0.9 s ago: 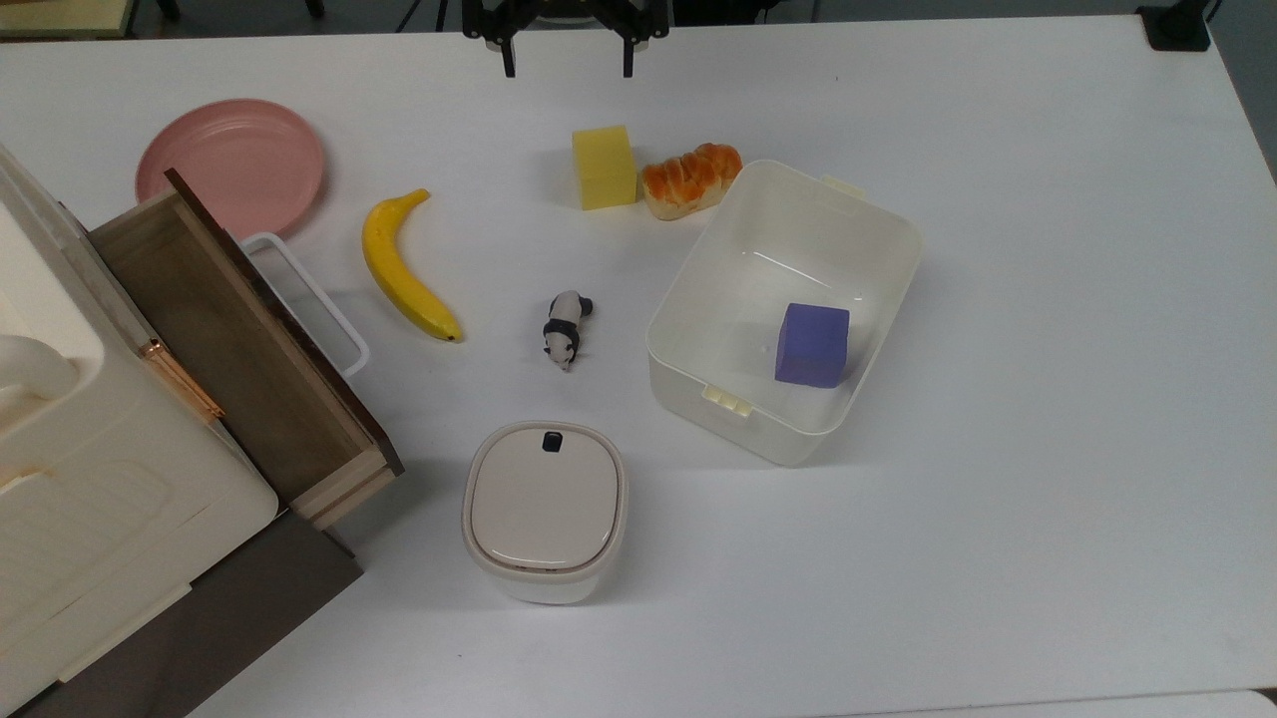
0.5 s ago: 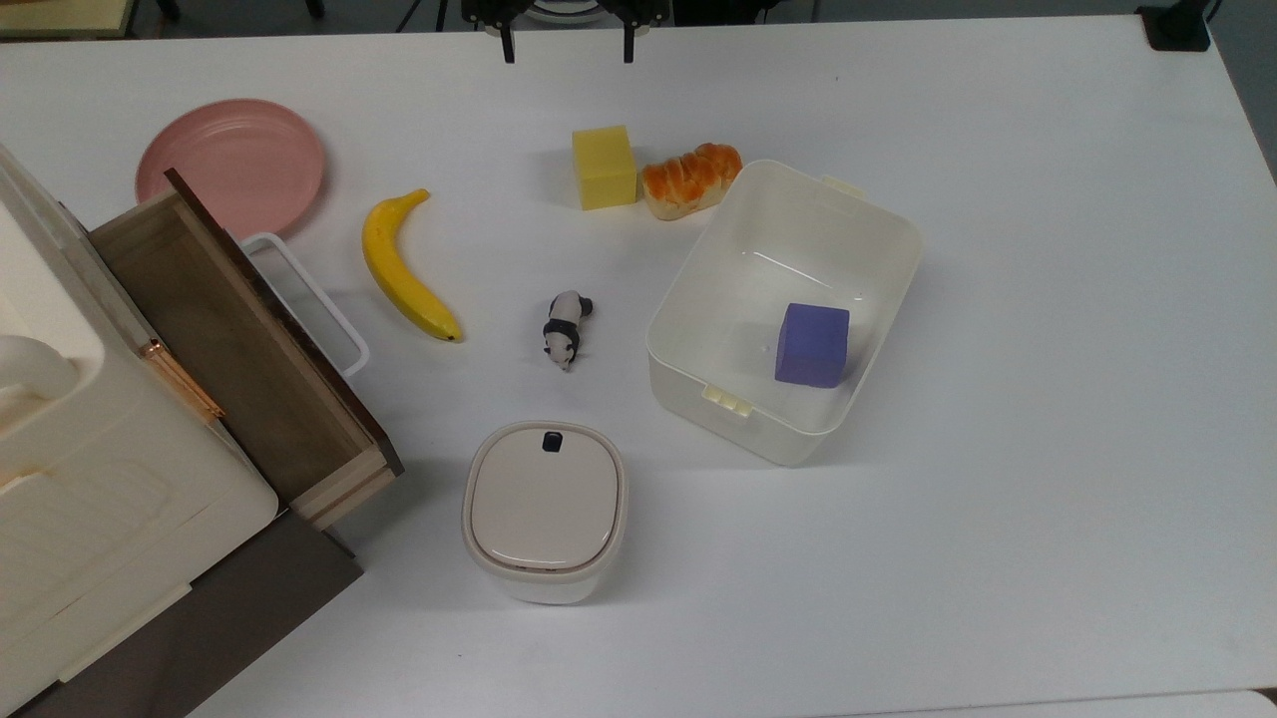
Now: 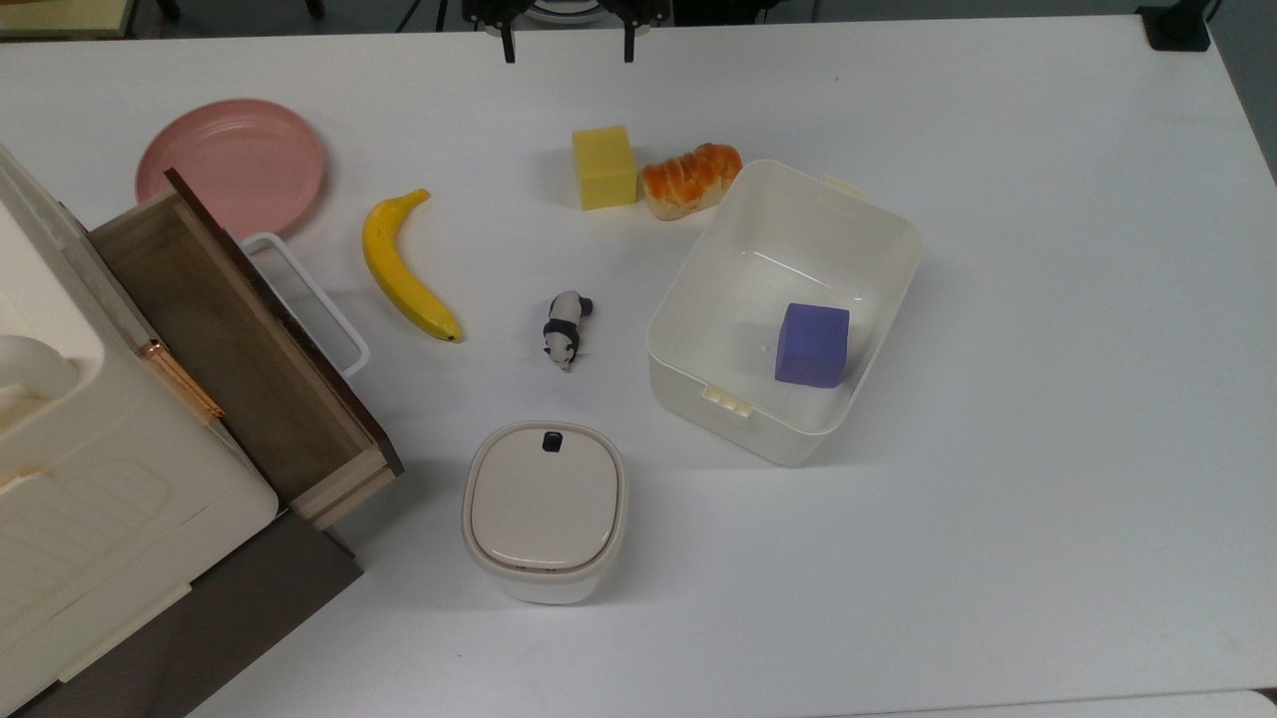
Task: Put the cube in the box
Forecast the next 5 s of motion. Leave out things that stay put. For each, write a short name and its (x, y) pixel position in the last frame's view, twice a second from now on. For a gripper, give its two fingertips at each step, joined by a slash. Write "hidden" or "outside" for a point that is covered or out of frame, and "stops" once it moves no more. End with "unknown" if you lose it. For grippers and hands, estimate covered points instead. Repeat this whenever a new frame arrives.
gripper: (515, 56)/(622, 55) (513, 57)/(620, 53) (514, 52)/(619, 43) (514, 50)/(619, 42) (518, 31)/(617, 15) (545, 65)/(634, 48) (545, 47)/(630, 30) (551, 93)/(633, 75) (565, 130)/(643, 111) (569, 155)/(644, 135) (569, 168)/(639, 148)

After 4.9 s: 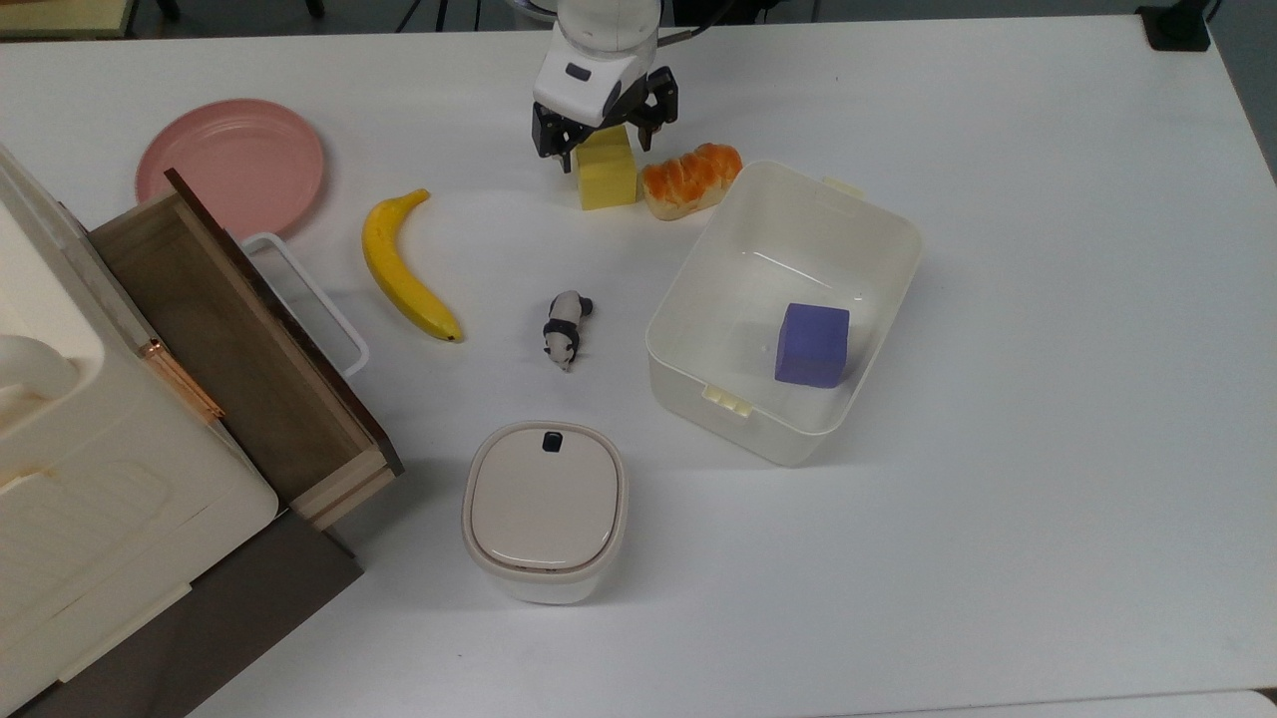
yellow cube: (605, 168) (603, 171) (603, 163) (636, 149) (730, 179) (774, 255) (759, 261) stops
gripper: (570, 165)/(642, 145) (580, 173)/(623, 161) (583, 169)/(627, 158) (590, 141)/(642, 138) (712, 166)/(769, 164) (724, 172)/(828, 167) (658, 134)/(761, 136) (505, 86)/(611, 103) (484, 74)/(588, 81) stops

